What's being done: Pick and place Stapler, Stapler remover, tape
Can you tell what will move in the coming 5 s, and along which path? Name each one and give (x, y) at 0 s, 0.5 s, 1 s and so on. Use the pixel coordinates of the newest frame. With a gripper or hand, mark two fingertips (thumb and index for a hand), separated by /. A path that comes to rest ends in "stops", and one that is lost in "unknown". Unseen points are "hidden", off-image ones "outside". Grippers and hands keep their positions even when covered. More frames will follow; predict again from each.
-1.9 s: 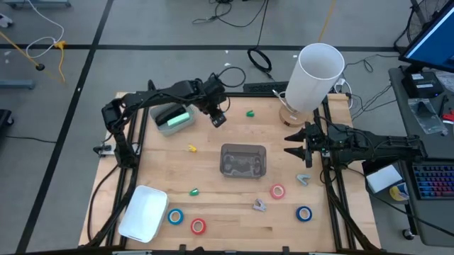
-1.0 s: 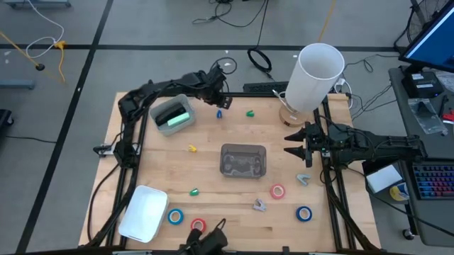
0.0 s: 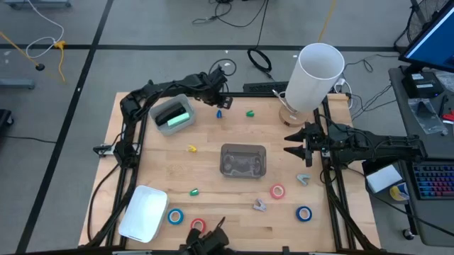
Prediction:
robot's left gripper: (217, 103)/(223, 105) (217, 109)/(223, 110) (217, 114)/(222, 116) (216, 116)/(220, 118) (216, 114)/(218, 114) (188, 92)/(190, 93) (180, 98)/(182, 98) stops

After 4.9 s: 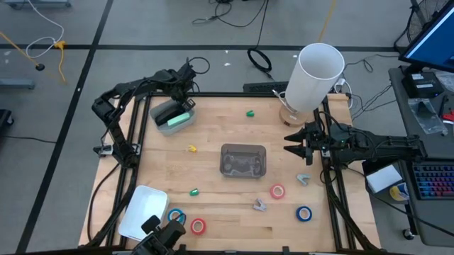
robot's left gripper: (181, 97)/(182, 99) (182, 97)/(184, 98) (182, 96)/(183, 98) (183, 96)/(184, 98) (182, 95)/(184, 100) (181, 95)/(183, 99) (182, 95)/(183, 99) (186, 96)/(188, 101) (192, 134)/(191, 139) (190, 143)/(188, 150) (194, 141)/(191, 151)

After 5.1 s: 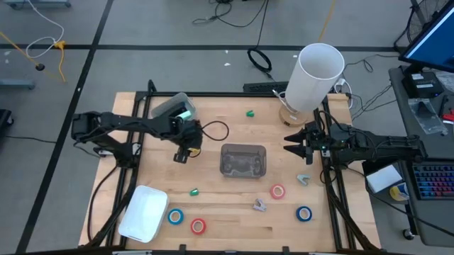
human hand: outside outside outside outside outside (148, 251)/(142, 243) (147, 250)/(144, 239) (147, 248)/(146, 236) (145, 245)/(146, 232) stops
robot's left gripper: (195, 141)/(192, 151) (194, 144)/(191, 153) (193, 146)/(191, 153) (196, 145)/(195, 148) (194, 111)/(194, 114) (179, 93)/(180, 96) (182, 96)/(182, 99) stops

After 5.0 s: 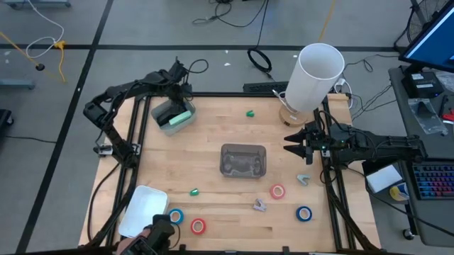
robot's left gripper: (182, 97)/(182, 100) (182, 96)/(182, 101) (178, 88)/(178, 94) (202, 97)/(202, 103) (243, 93)/(243, 100) (244, 102)/(245, 108) (215, 101)/(216, 107) (191, 111)/(194, 116) (183, 115)/(186, 121) stops
robot's right gripper: (283, 147)/(284, 139) (283, 147)/(284, 139) (283, 147)/(284, 139) (283, 146)/(284, 139) (283, 143)/(283, 136) (283, 140)/(283, 134) (273, 132)/(273, 123) (247, 127)/(250, 115) (227, 114)/(234, 103) (225, 111)/(231, 101) (232, 117)/(237, 108)

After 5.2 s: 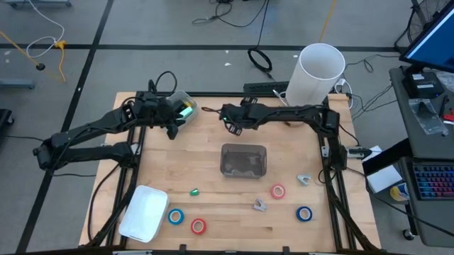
robot's right gripper: (238, 115)/(243, 106) (242, 117)/(249, 109) (238, 122)/(246, 115) (236, 120)/(245, 116) (236, 115)/(246, 113) (229, 113)/(238, 114) (232, 112)/(241, 114) (233, 110)/(242, 111) (238, 110)/(248, 112) (240, 109)/(250, 111) (242, 111)/(252, 112)

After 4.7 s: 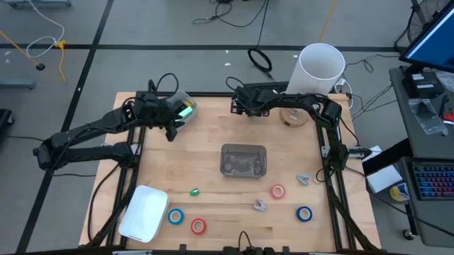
robot's right gripper: (242, 111)/(251, 112) (244, 112)/(253, 113) (242, 119)/(251, 120) (243, 115)/(251, 110) (243, 121)/(247, 113) (244, 126)/(246, 116) (247, 124)/(250, 115) (247, 125)/(249, 116) (247, 127)/(250, 119) (247, 129)/(249, 120) (249, 131)/(251, 125)

